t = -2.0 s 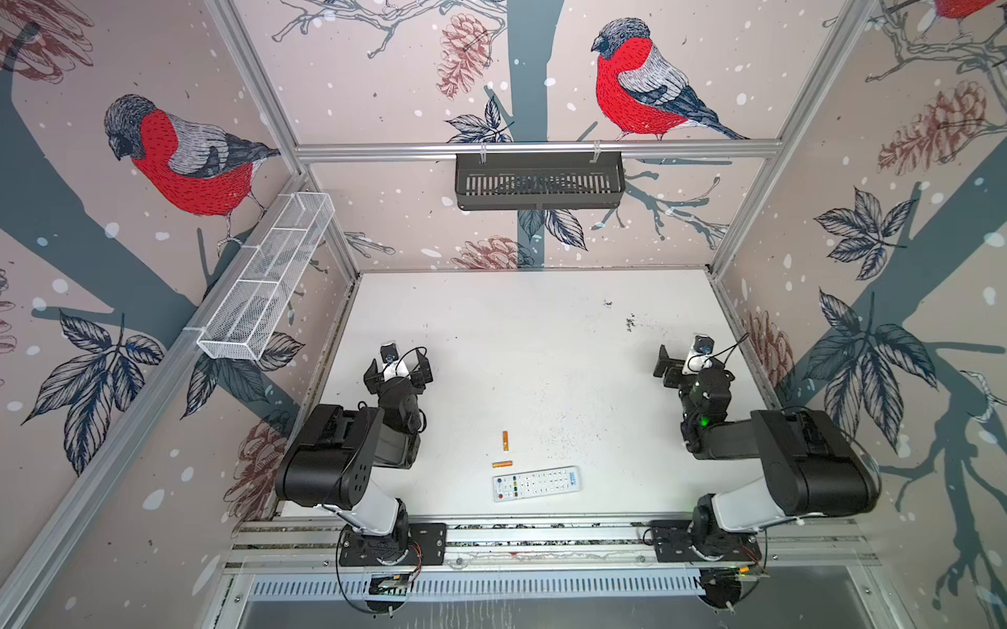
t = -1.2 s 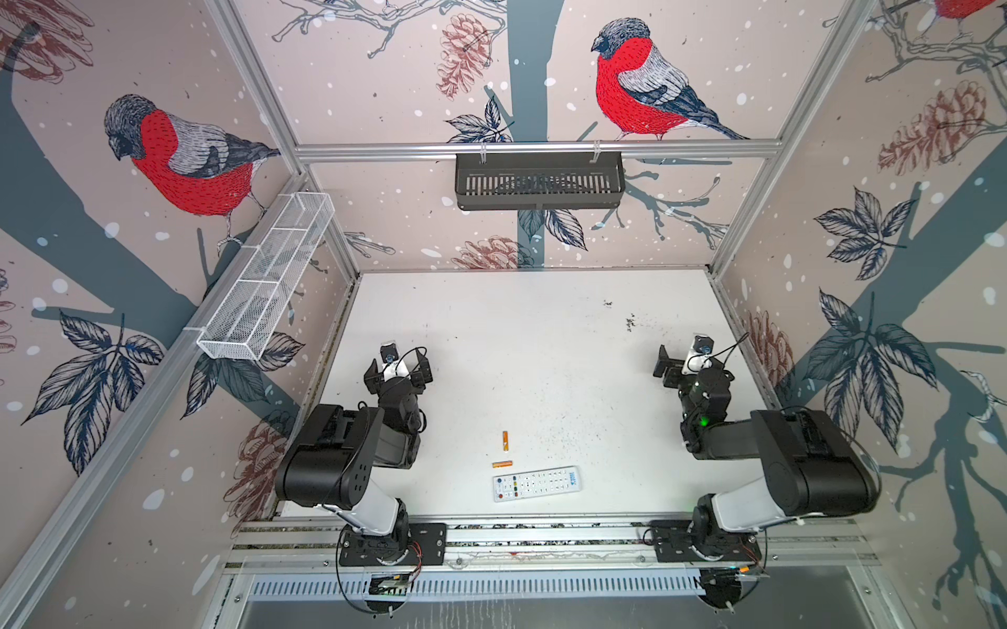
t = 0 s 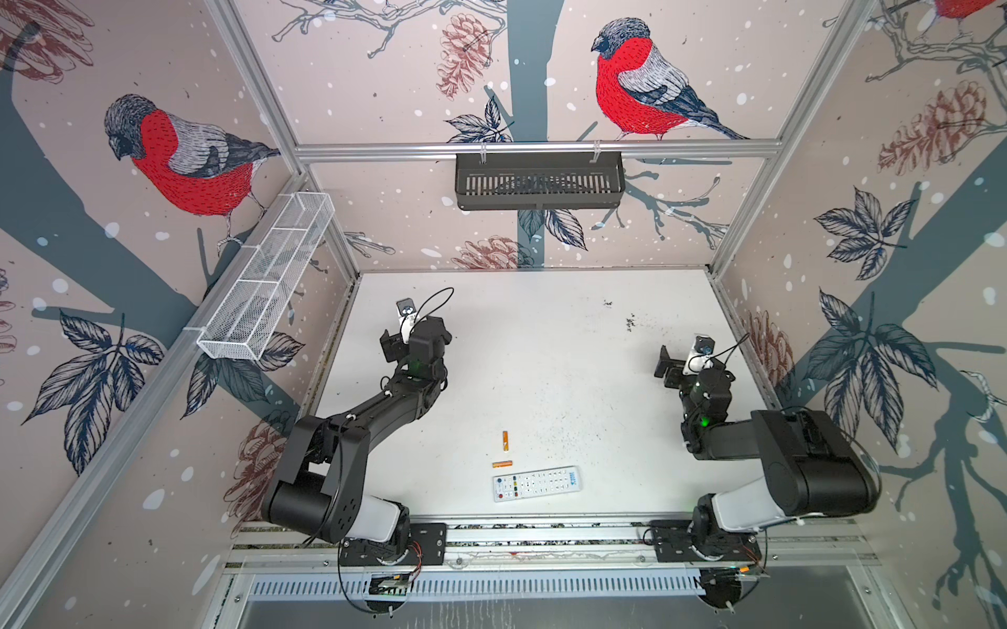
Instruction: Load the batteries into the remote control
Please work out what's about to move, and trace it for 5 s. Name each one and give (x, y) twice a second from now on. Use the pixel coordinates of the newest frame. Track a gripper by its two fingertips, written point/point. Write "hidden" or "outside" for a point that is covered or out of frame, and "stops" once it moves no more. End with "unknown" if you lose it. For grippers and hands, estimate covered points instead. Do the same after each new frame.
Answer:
white remote control: (537, 483) (537, 483) (537, 483) (537, 483) (537, 483) (537, 480) (539, 477) (563, 392) (574, 393) stops
left gripper: (385, 330)/(436, 319) (409, 351)/(458, 343) (425, 382)/(475, 382) (433, 378)/(473, 374) (434, 381)/(469, 377) (430, 381)/(463, 377) (430, 381)/(463, 377) (430, 381)/(463, 377) (436, 381)/(469, 377) (442, 381)/(475, 377) (452, 379)/(483, 376)
right gripper: (664, 346)/(711, 352) (659, 341)/(708, 349) (610, 332)/(648, 338) (562, 417)/(586, 408) (537, 502)/(540, 467) (535, 499)/(540, 466) (542, 490)/(553, 463) (560, 409)/(584, 393) (563, 403)/(590, 396) (565, 409)/(592, 403) (570, 420)/(593, 409)

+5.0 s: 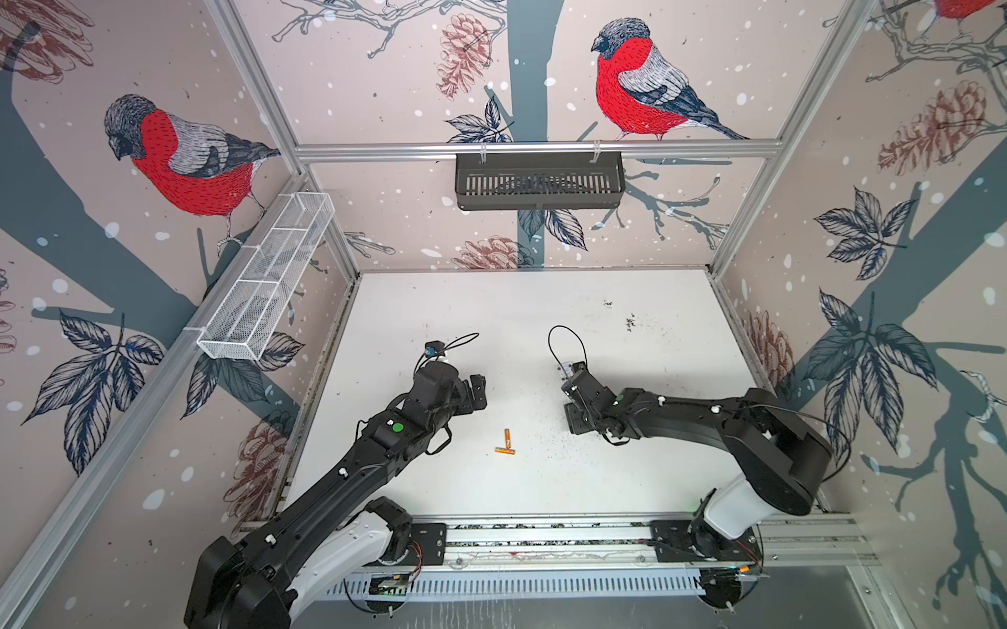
white remote control: (576, 398) (565, 398) (538, 390) (538, 390) (536, 397) (535, 398) (533, 386) (527, 382) (528, 382) (532, 387) (539, 397)
left gripper: (452, 379)/(483, 376) (474, 382)/(499, 381) (496, 378)/(517, 380) (514, 370)/(532, 384) (520, 370)/(534, 388) (521, 371)/(533, 386) (523, 359)/(535, 368) (518, 359)/(530, 362) (519, 359)/(530, 362) (523, 360)/(534, 368) (531, 363)/(542, 383)
right gripper: (570, 420)/(593, 409) (559, 421)/(582, 409) (539, 416)/(559, 404) (545, 424)/(563, 404) (549, 435)/(560, 411) (548, 437)/(557, 412) (536, 422)/(551, 397) (533, 407)/(548, 395) (531, 408)/(548, 397) (535, 417)/(552, 404) (545, 436)/(563, 417)

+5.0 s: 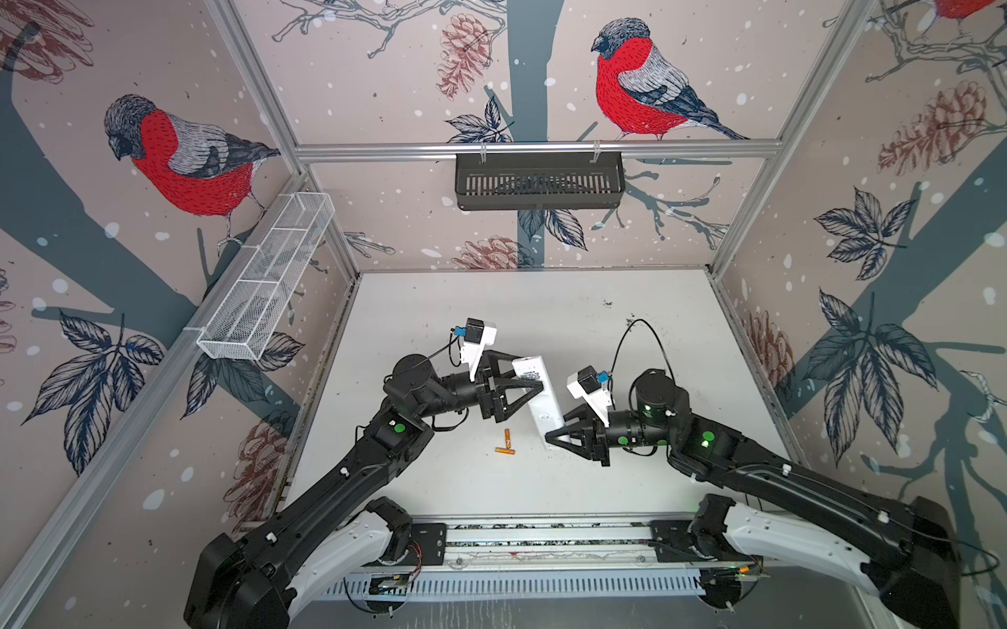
white remote control: (540, 398) (535, 396) (535, 390) (515, 389) (507, 395) (504, 398) (500, 401) (497, 400) (495, 398) (488, 395) (485, 393)
left gripper: (532, 363)/(543, 384) (530, 375)/(543, 386) (529, 370)/(541, 377) (509, 373)/(518, 375) (499, 381)/(507, 381) (496, 384)/(505, 384) (491, 388)/(500, 388) (488, 388)/(496, 388) (485, 386)/(493, 386) (479, 382)/(487, 382) (478, 381)/(486, 381)
right gripper: (546, 437)/(563, 418) (543, 437)/(561, 414) (550, 430)/(559, 400) (555, 390)/(566, 387) (540, 393)/(553, 389) (523, 400)/(537, 393) (513, 403)/(527, 395) (506, 404)/(521, 396) (503, 403)/(517, 395) (496, 398)/(510, 391) (494, 397)/(507, 389)

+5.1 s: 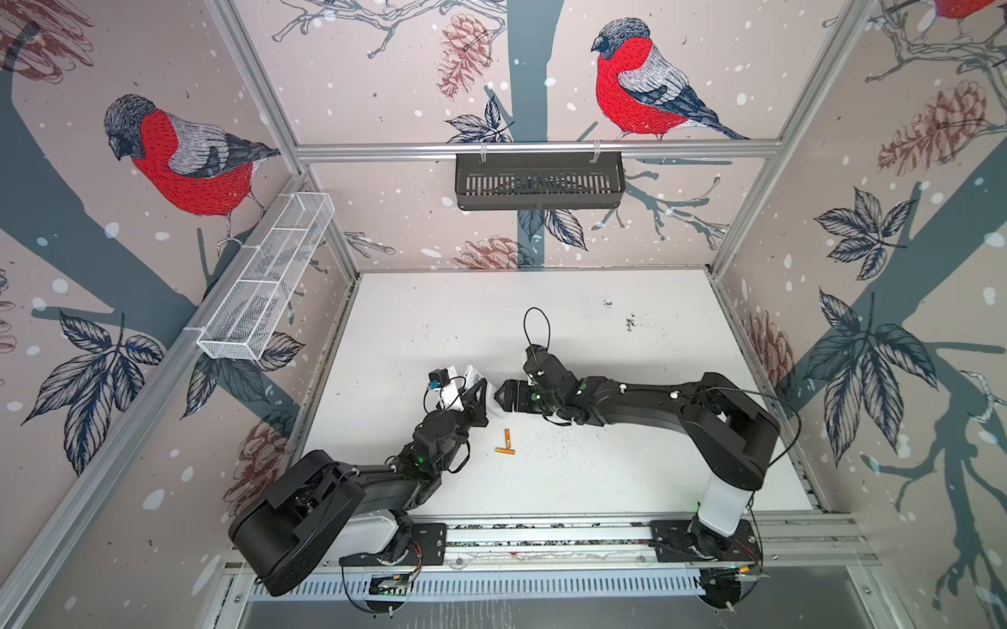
white remote control: (485, 393) (491, 395) (494, 398) (494, 398) (497, 399) (505, 395) (516, 387) stops
left gripper: (478, 381)/(486, 381) (485, 384)/(494, 384) (488, 385)/(497, 385) (488, 385)/(497, 385) (490, 385)/(499, 385) (499, 381)/(508, 381) (511, 373)/(521, 373) stops
right gripper: (494, 396)/(507, 388) (502, 399)/(513, 393) (505, 403)/(516, 396) (505, 404)/(516, 396) (508, 406)/(520, 399) (513, 407)/(527, 401) (519, 406)/(533, 401) (523, 407)/(536, 401) stops

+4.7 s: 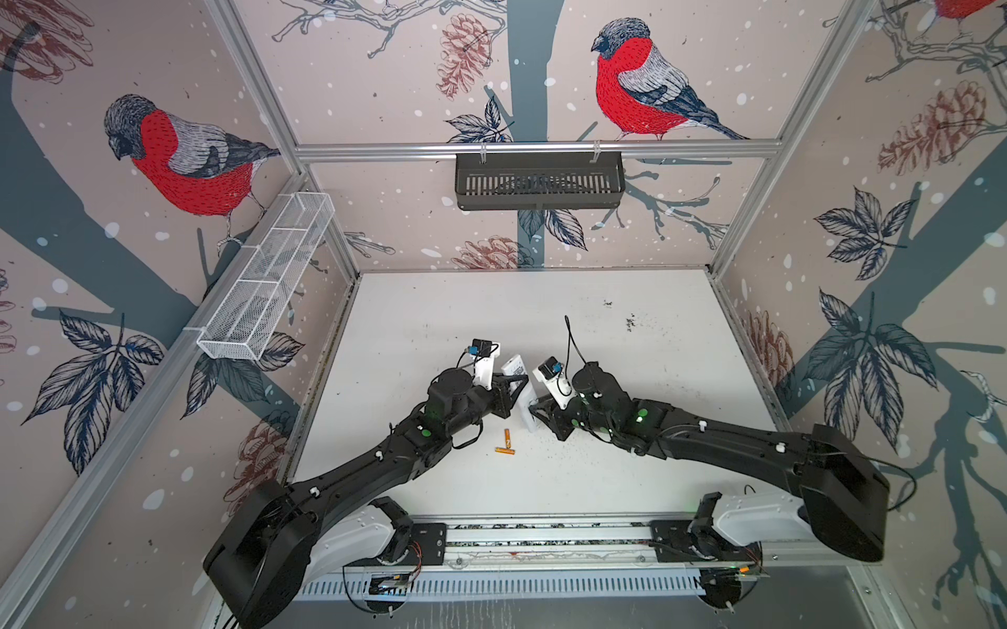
white remote control: (524, 393) (521, 390) (504, 384) (490, 388) (483, 392) (465, 393) (444, 396) stops
left gripper: (518, 377)/(529, 377) (514, 374)/(524, 376) (496, 370)/(506, 370) (482, 373)/(492, 373) (475, 376)/(484, 376) (457, 377)/(467, 377) (436, 379)/(445, 379) stops
right gripper: (529, 407)/(541, 401) (532, 404)/(544, 398) (560, 397)/(570, 391) (575, 404)/(584, 399) (573, 409)/(584, 404) (549, 416)/(561, 410) (513, 437)/(526, 429) (504, 453)/(514, 443) (500, 453)/(510, 445) (501, 456)/(510, 449) (504, 460)/(512, 453)

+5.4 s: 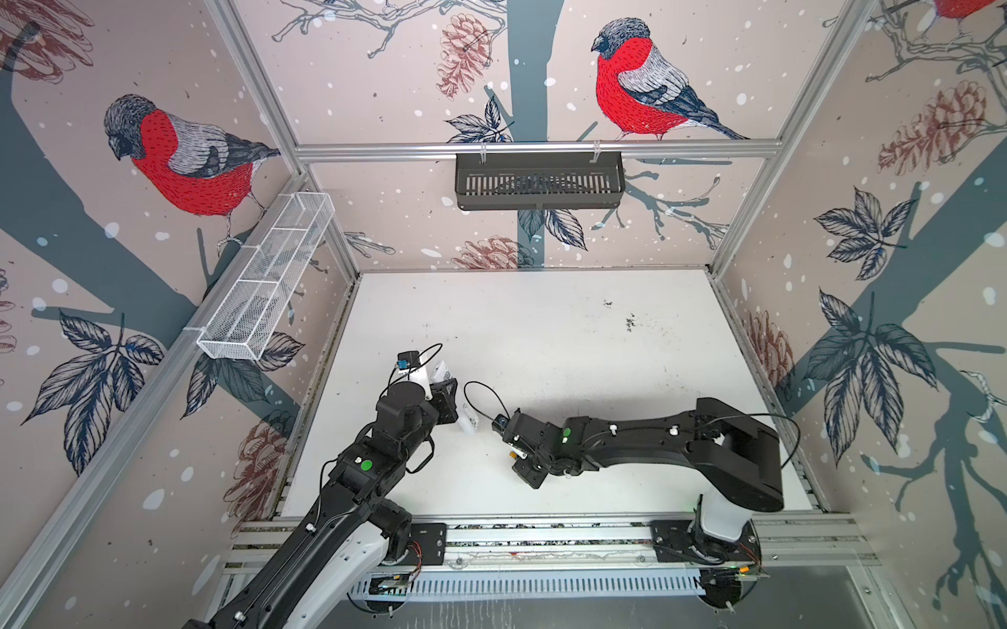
white remote control: (455, 398) (474, 405) (489, 410) (489, 407) (489, 404) (489, 404) (488, 404) (485, 404) stops
orange battery: (516, 459) (527, 442) (532, 427) (517, 422) (507, 418) (506, 417) (504, 417) (502, 417) stops
orange battery: hidden hidden hidden hidden (579, 394) (585, 391) (593, 387) (599, 383) (606, 379) (614, 376) (618, 373)
left gripper: (447, 381)/(456, 381) (465, 388)/(476, 388) (480, 392)/(491, 392) (480, 389)/(490, 389) (480, 386)/(489, 386) (480, 385)/(489, 385) (478, 385)/(488, 385) (475, 384)/(485, 385) (472, 384)/(481, 384) stops
right gripper: (513, 465)/(521, 458) (525, 448)/(533, 440) (532, 433)/(540, 425) (518, 429)/(526, 422) (508, 426)/(516, 419) (508, 425)/(516, 418) (508, 425)/(514, 418) stops

